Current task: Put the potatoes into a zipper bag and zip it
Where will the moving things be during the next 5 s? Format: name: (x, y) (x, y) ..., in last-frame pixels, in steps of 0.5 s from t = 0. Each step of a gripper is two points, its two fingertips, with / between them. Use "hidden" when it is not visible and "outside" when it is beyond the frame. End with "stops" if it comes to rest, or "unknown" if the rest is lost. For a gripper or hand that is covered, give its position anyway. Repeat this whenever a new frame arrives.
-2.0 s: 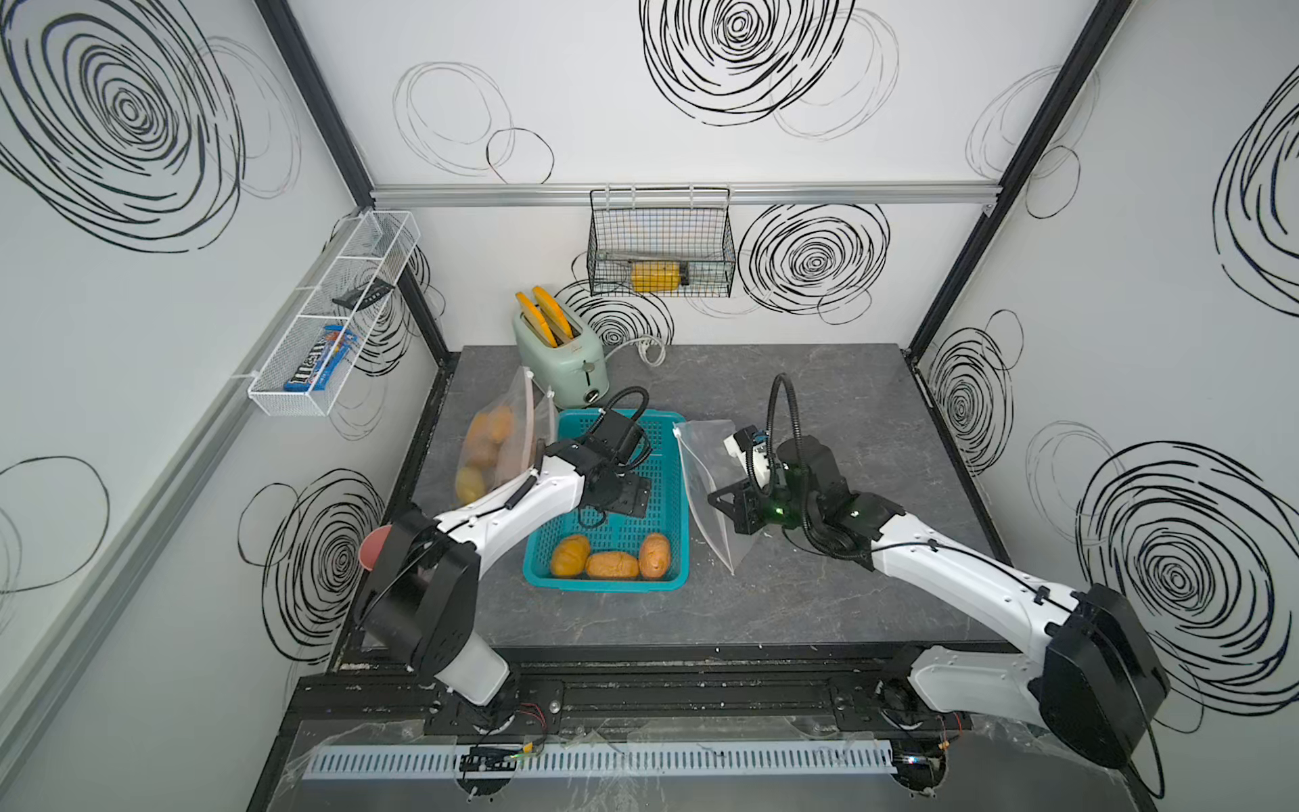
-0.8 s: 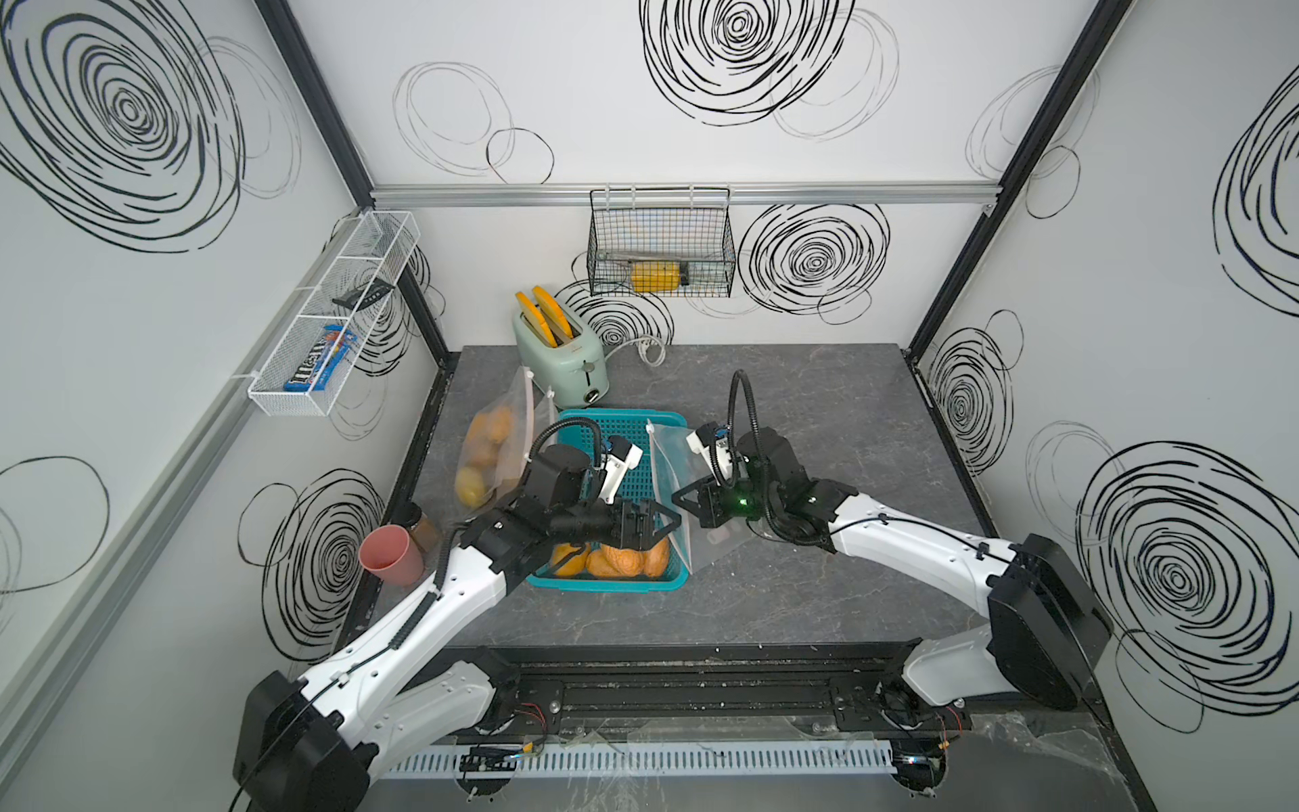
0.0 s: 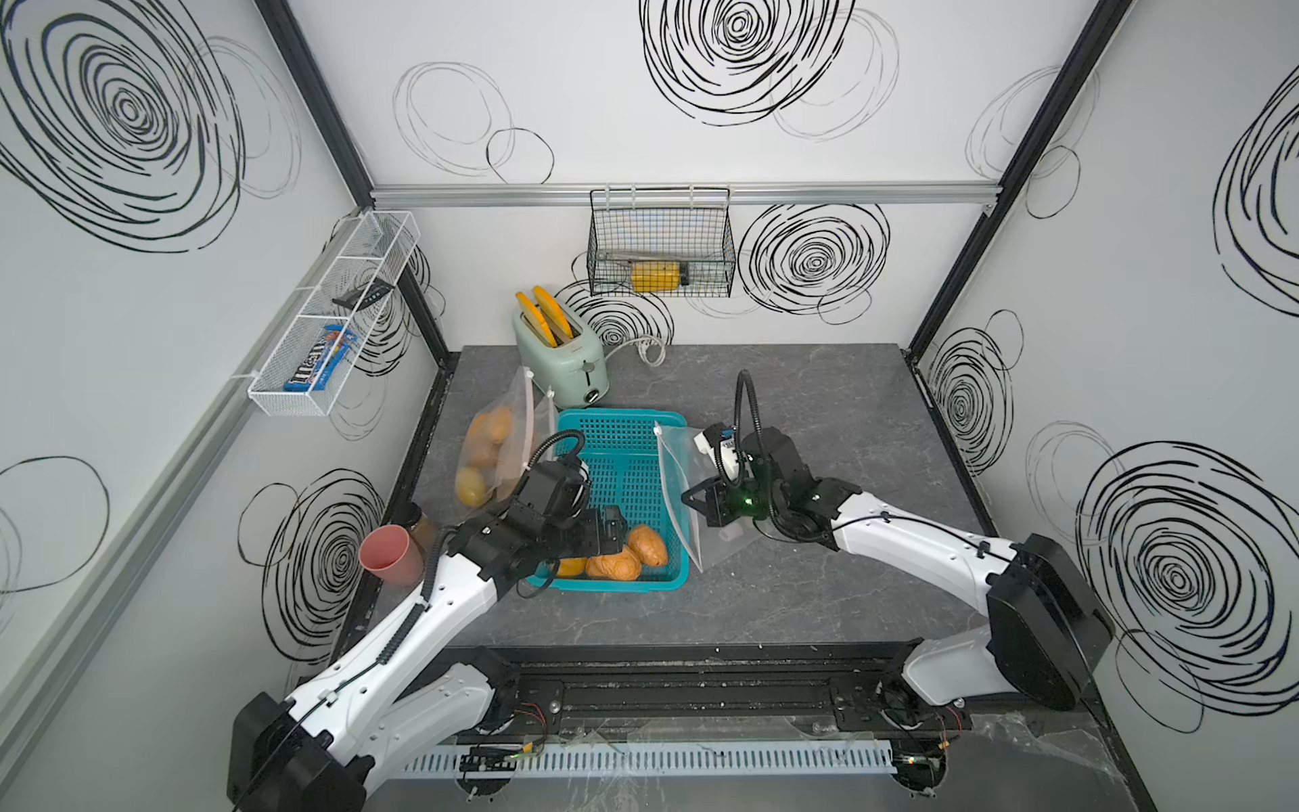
clear zipper bag: (698, 491) (696, 500) (697, 502) (700, 503) (704, 503) (709, 507) (716, 522) (718, 518) (723, 511) (729, 504) (731, 502)
orange-brown potato: (645, 546) (646, 546) (648, 547) (655, 541) (670, 522) (675, 528) (670, 527) (686, 535) (711, 536) (735, 537) (746, 538)
robot's left gripper: (574, 532)/(625, 527) (580, 560)/(631, 556) (609, 557)/(645, 553) (619, 532)/(647, 532) (664, 515)/(686, 520) (668, 519)/(691, 520) (660, 512)/(688, 508) (651, 521)/(688, 514) (653, 481)/(689, 482) (619, 529)/(662, 532) (621, 545)/(664, 545)
robot's right gripper: (683, 498)/(684, 498) (684, 505)/(685, 505) (686, 509)/(686, 509) (687, 511)/(688, 511) (688, 508)/(688, 508) (693, 510)/(693, 510) (684, 519)/(684, 519) (686, 512)/(686, 512) (705, 492)/(705, 492) (713, 487)/(713, 487) (717, 493)/(718, 493)

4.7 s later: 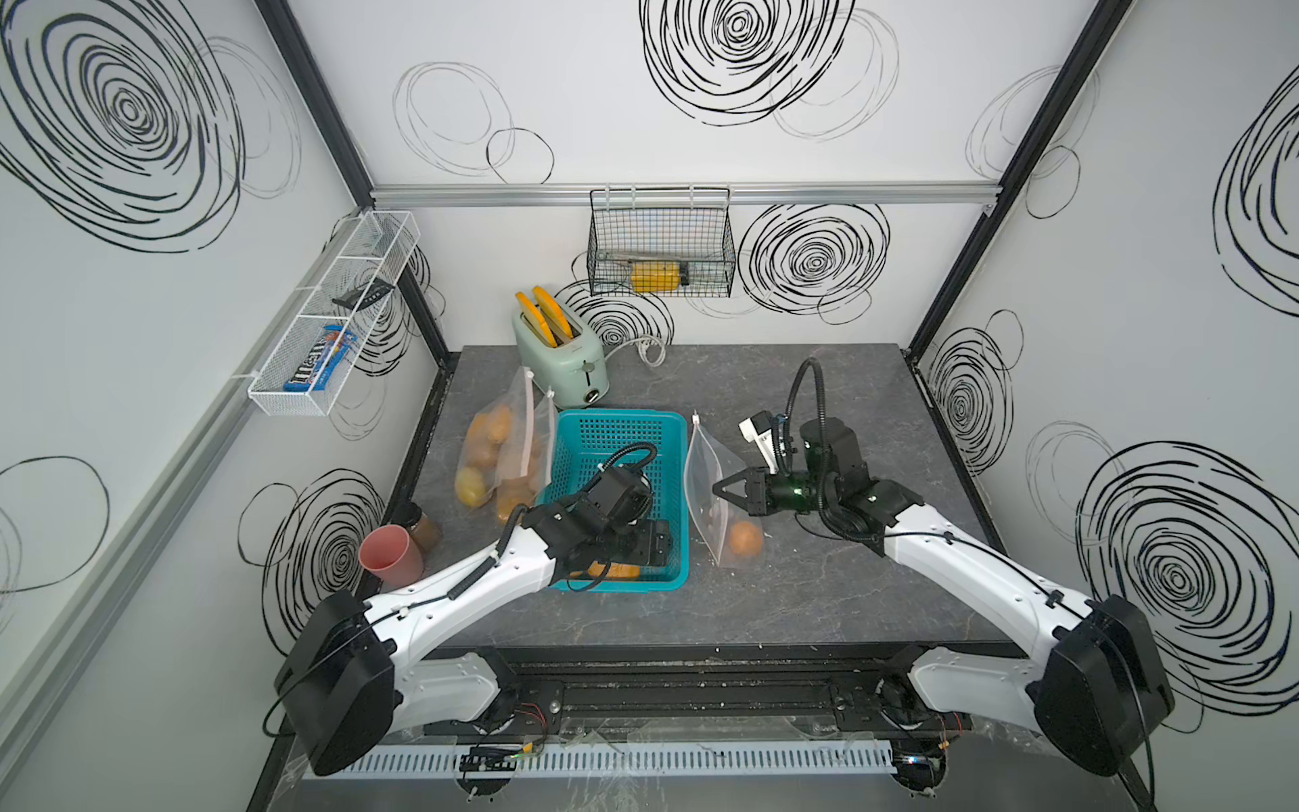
orange-brown potato: hidden hidden (650, 555) (652, 546) (686, 524) (687, 520) (688, 516) (684, 518) (688, 520) (706, 521) (727, 520)
robot's left gripper: (626, 540)/(670, 543) (624, 544)/(665, 543) (633, 541)/(666, 540) (635, 524)/(662, 524) (673, 507)/(696, 510) (699, 492)/(722, 493) (670, 496)/(695, 496) (664, 501)/(690, 501) (668, 494)/(700, 494) (660, 489)/(696, 491) (611, 502)/(651, 504)
robot's right gripper: (715, 488)/(715, 488) (718, 496)/(718, 496) (718, 497)/(718, 497) (719, 498)/(720, 498) (718, 500)/(718, 500) (713, 506)/(713, 506) (712, 509)/(712, 509) (709, 511)/(709, 511) (704, 514)/(704, 514) (704, 513)/(704, 513) (715, 490)/(716, 490)

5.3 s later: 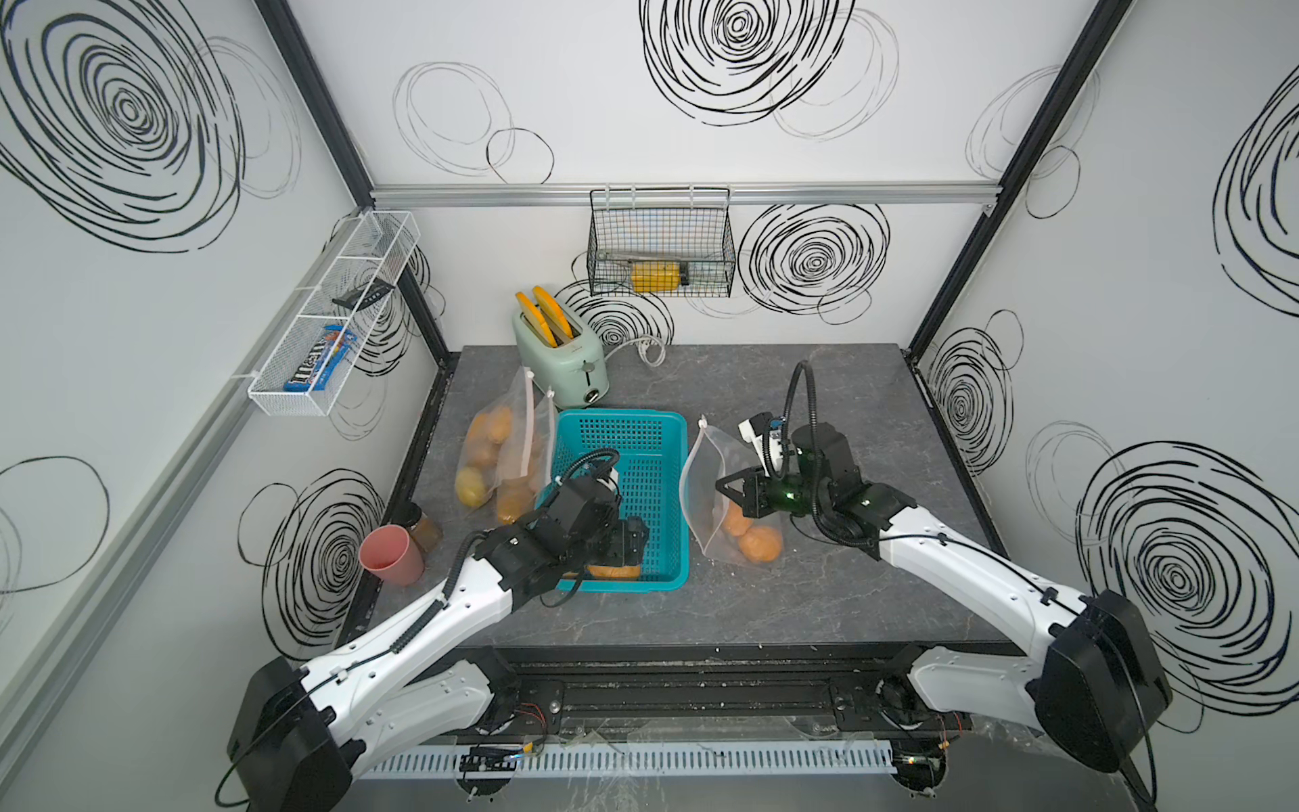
oblong tan potato: (615, 564) hidden hidden (630, 570) (643, 558) (649, 552) hidden (645, 553) (645, 550) hidden hidden
robot's left gripper: (604, 532)/(647, 534) (600, 562)/(643, 565) (594, 566)/(637, 564) (610, 560)/(650, 557) (621, 503)/(665, 499) (615, 535)/(658, 534) (628, 555)/(671, 563) (635, 544)/(665, 549) (633, 532)/(661, 535) (620, 521)/(647, 522) (653, 516)/(676, 516)

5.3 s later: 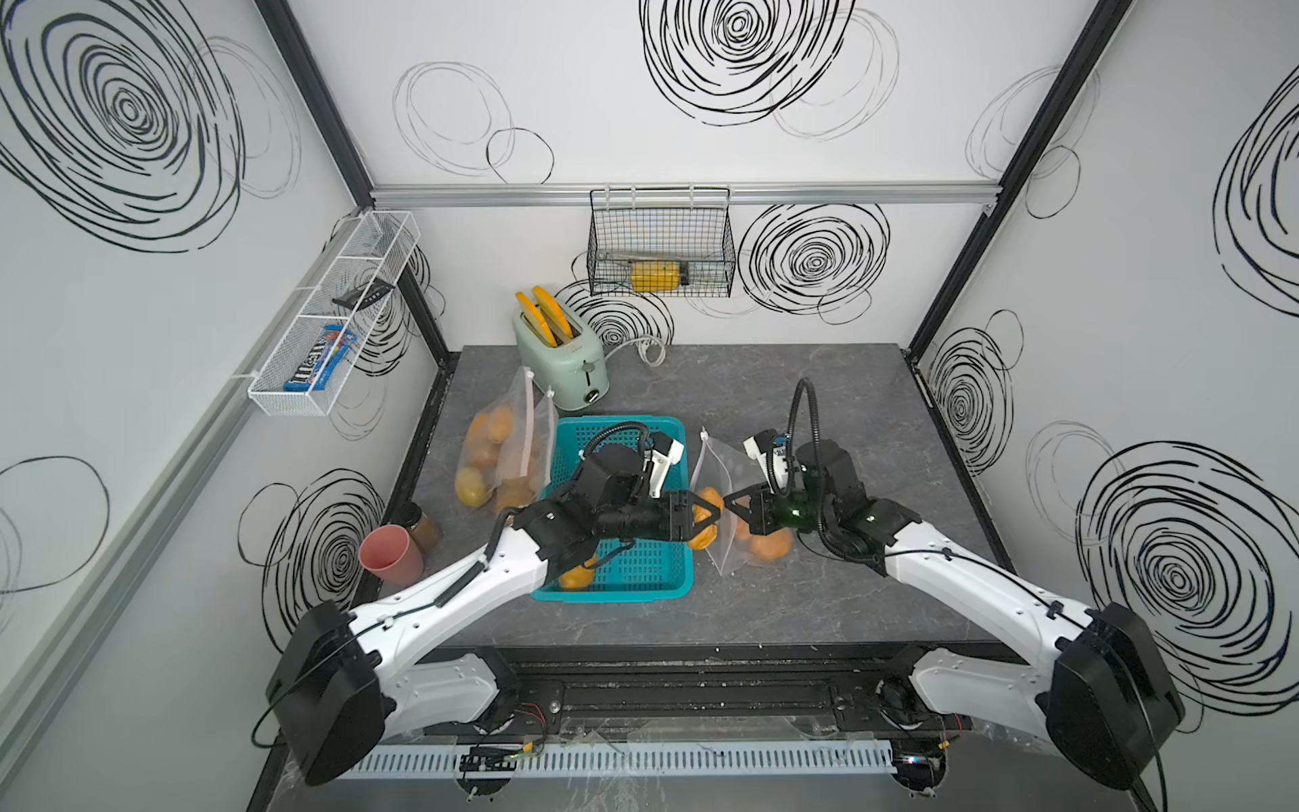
robot's left gripper: (697, 513)/(718, 514) (715, 510)/(736, 511) (703, 505)/(725, 504) (701, 504)/(728, 502) (693, 503)/(727, 501) (665, 483)/(702, 486) (586, 515)/(627, 513) (566, 536)/(608, 535) (560, 540)/(602, 538) (552, 547)/(595, 544) (566, 566)/(606, 560)

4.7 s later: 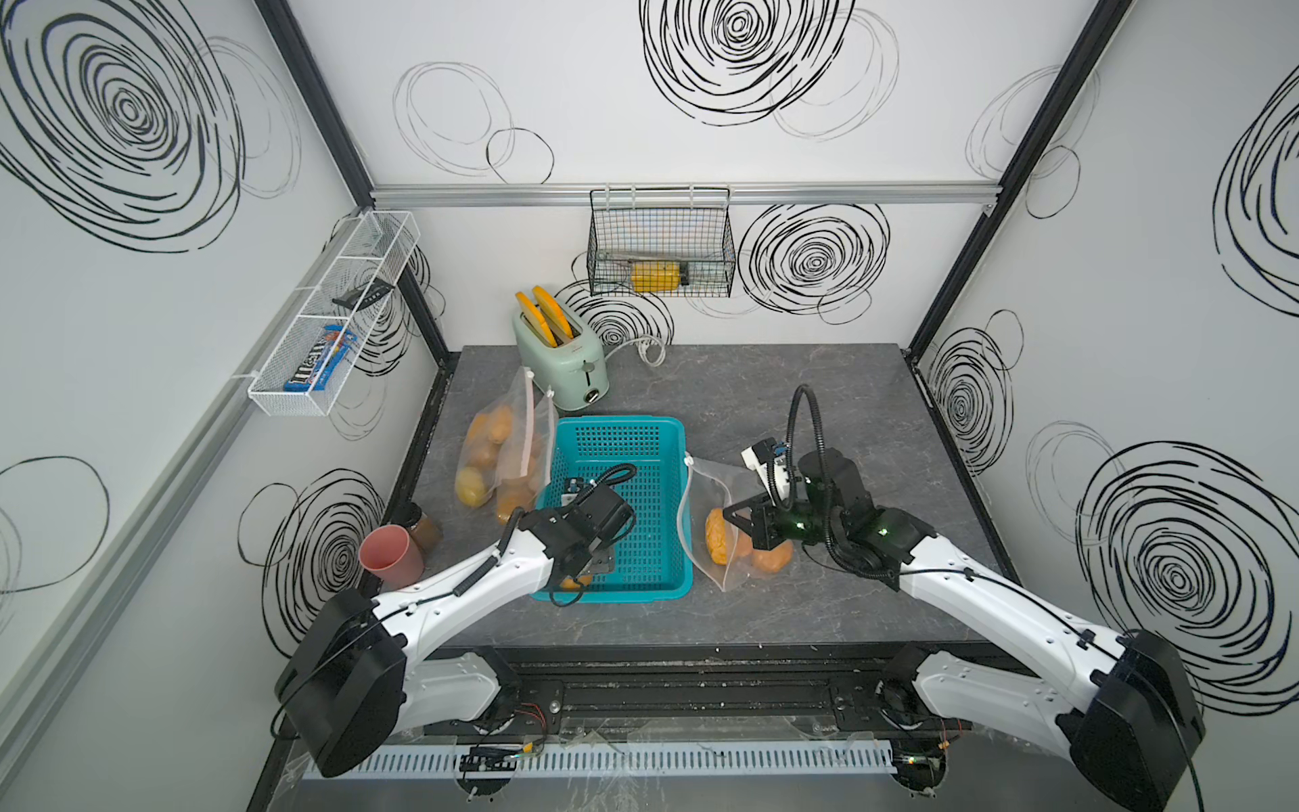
orange-brown potato: (771, 552) (771, 552) (772, 552) (773, 552) (773, 552) (774, 552) (776, 556) (777, 571) (779, 584) (776, 584) (758, 586)
yellow potato: (576, 568) hidden (635, 562) (645, 541) (661, 524) (712, 525) (709, 521) (712, 516) (712, 517) (713, 510) (709, 506)
robot's left gripper: (555, 554)/(597, 550) (582, 571)/(620, 564) (630, 561)/(664, 559) (635, 554)/(662, 553) (654, 522)/(679, 523) (704, 524)/(726, 526) (702, 519)/(725, 519) (706, 510)/(734, 505) (690, 509)/(729, 504) (652, 489)/(691, 487) (638, 507)/(674, 504)
robot's right gripper: (724, 514)/(725, 514) (725, 513)/(725, 513) (725, 513)/(725, 513) (725, 513)/(725, 513) (725, 515)/(725, 515) (730, 516)/(730, 516) (728, 521)/(729, 521) (724, 525)/(725, 525) (725, 524)/(725, 524) (722, 519)/(722, 519) (697, 519)/(697, 519)

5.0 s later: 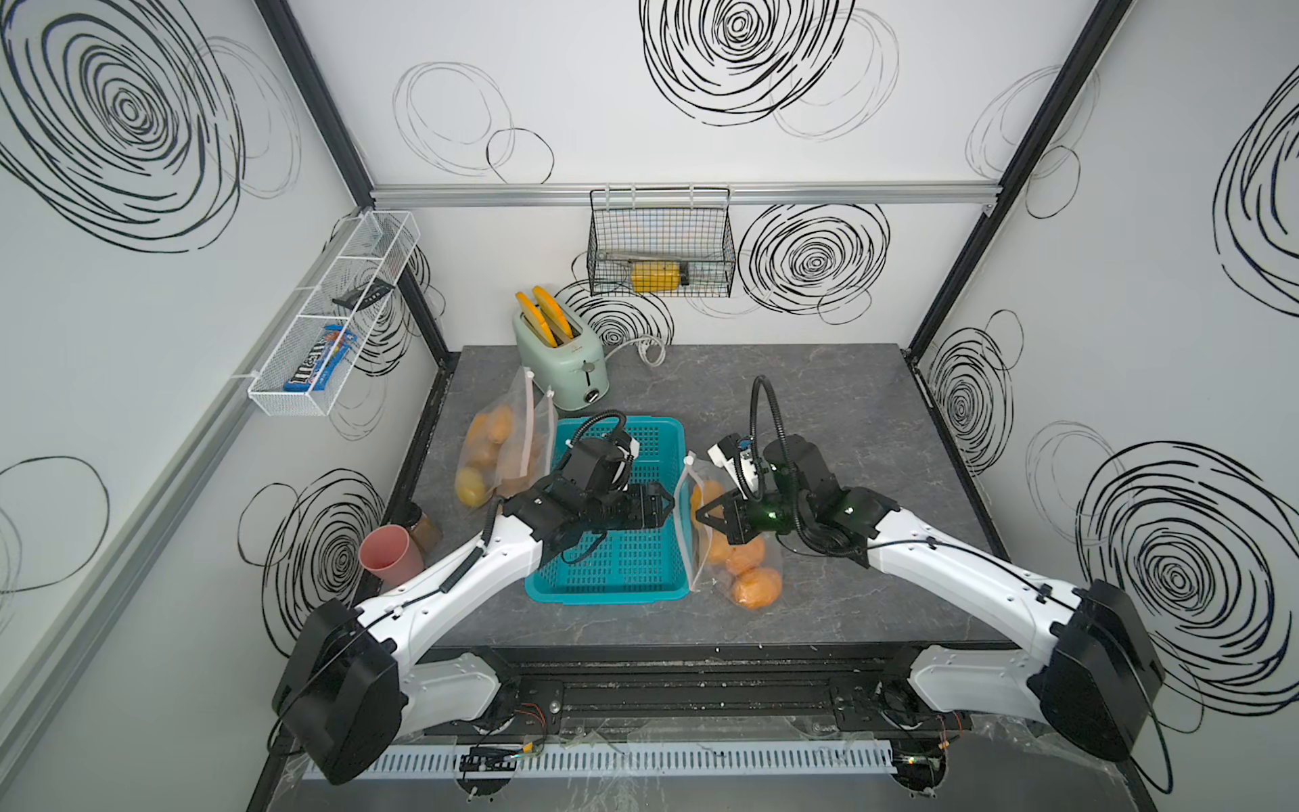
clear zipper bag: (731, 534) (723, 532) (723, 534) (715, 530) (721, 527) (734, 549) (746, 571) (753, 585) (755, 586) (757, 593) (761, 495)
orange-brown potato: (757, 587) (741, 585) (743, 587) (726, 583) (731, 581) (752, 596) (773, 612) (787, 620) (790, 616) (786, 619) (767, 538)
orange-brown potato: (745, 552) (739, 550) (743, 552) (732, 545) (731, 550) (738, 576) (745, 602) (750, 617) (754, 616) (757, 615) (753, 528)
oblong tan potato: (718, 544) (710, 544) (712, 546) (703, 538) (707, 535) (722, 552) (738, 570) (747, 581) (749, 581) (749, 589) (741, 503)
yellow potato: (708, 505) (708, 507) (721, 520) (714, 504) (710, 502) (713, 526) (716, 549) (719, 565) (722, 573) (723, 574) (725, 461)
robot's left gripper: (637, 505)/(673, 503) (623, 498)/(658, 494) (630, 482)/(665, 483) (613, 435)/(650, 449) (610, 451)/(641, 493) (655, 478)/(667, 530) (671, 500)/(674, 546) (687, 542)/(683, 574) (687, 565)/(687, 568) (698, 551)/(698, 553) (722, 432)/(723, 434)
robot's right gripper: (697, 516)/(697, 516) (704, 518)/(704, 518) (710, 522)/(710, 522) (726, 492)/(726, 491) (730, 524)/(730, 524) (764, 523)/(764, 522) (761, 538)/(761, 538) (761, 549)/(761, 548) (763, 548)/(763, 548) (761, 551)/(764, 527) (777, 512)/(800, 461)

